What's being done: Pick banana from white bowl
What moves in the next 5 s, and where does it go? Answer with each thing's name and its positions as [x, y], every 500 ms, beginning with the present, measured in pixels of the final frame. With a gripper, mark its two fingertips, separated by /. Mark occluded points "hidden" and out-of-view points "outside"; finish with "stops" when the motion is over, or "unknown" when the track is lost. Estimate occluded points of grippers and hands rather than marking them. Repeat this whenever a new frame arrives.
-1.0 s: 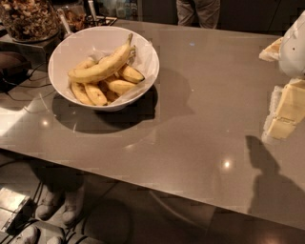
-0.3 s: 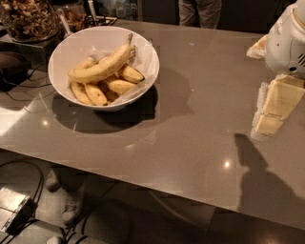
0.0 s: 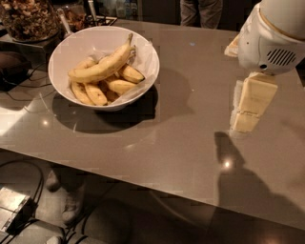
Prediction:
robot gripper: [238, 136]/[227, 53] [203, 132]/[197, 49] [188, 120]/[186, 39] [153, 96]/[149, 18] [137, 87]/[131, 11] [127, 84]/[120, 11] [111, 82]/[104, 15] [96, 81]/[89, 20] [91, 83]/[84, 30] [96, 91]/[89, 41] [99, 93]/[93, 53]

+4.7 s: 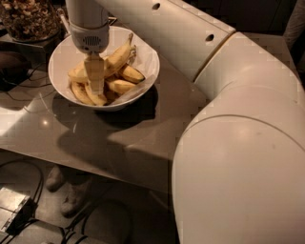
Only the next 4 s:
yellow banana: [105, 66] [105, 66] [105, 64] [104, 61] [100, 59] [95, 57] [96, 60] [103, 68] [119, 82]
robot gripper: [98, 94]/[91, 45] [100, 92]/[94, 57] [101, 88]/[97, 60] [100, 81]/[98, 59] [97, 77]/[96, 56] [93, 76]/[94, 54] [94, 79]/[95, 57] [100, 88]/[102, 64] [113, 102]/[116, 76]

